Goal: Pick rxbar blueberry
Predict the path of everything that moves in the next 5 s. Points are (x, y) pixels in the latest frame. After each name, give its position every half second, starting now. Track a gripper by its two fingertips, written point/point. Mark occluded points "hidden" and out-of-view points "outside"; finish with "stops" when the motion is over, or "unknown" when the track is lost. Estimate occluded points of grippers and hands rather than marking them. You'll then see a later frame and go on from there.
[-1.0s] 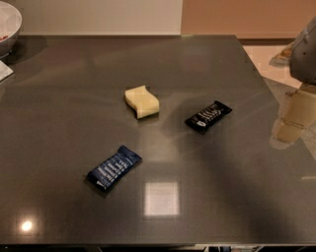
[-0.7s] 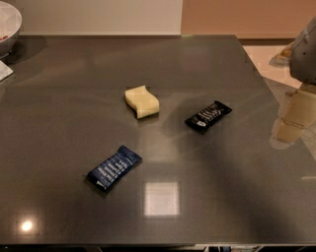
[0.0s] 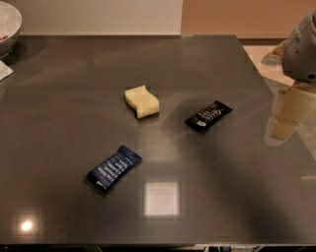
robot gripper: (263, 62)/(272, 143) (238, 60)/(253, 137) (216, 60)/(235, 134) (194, 63)/(217, 135) (168, 74)/(198, 142) (143, 86)/(180, 150) (120, 98)/(165, 158) (103, 111)/(153, 167) (97, 123)/(149, 176) (95, 136)/(142, 185) (94, 149)/(136, 194)

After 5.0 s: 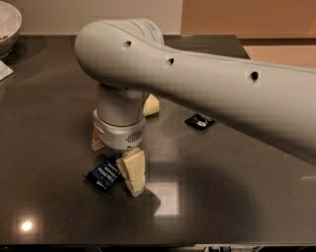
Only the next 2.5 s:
blue RXBAR blueberry bar: (114, 168) (116, 172) (117, 176) (122, 168) (129, 153) (132, 140)
robot gripper: (94, 149)/(136, 194) (99, 158)/(128, 189) (104, 168)/(120, 185) (109, 161)/(124, 177) (117, 144)/(131, 160) (121, 132)/(136, 147)

